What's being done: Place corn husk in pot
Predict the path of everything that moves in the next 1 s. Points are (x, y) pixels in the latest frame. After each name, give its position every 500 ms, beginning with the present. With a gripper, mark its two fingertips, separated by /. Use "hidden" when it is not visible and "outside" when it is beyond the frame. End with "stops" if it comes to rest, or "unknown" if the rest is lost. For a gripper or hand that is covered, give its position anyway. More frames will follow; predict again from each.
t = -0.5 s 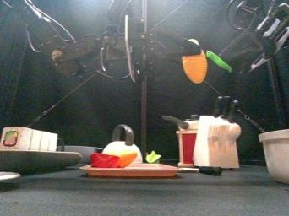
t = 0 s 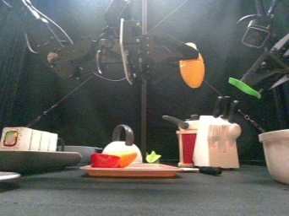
green toy corn husk: (245, 88) (269, 100) (280, 112)
right gripper: (240, 83)/(243, 89) (260, 94)/(265, 99) (269, 106)/(275, 110)

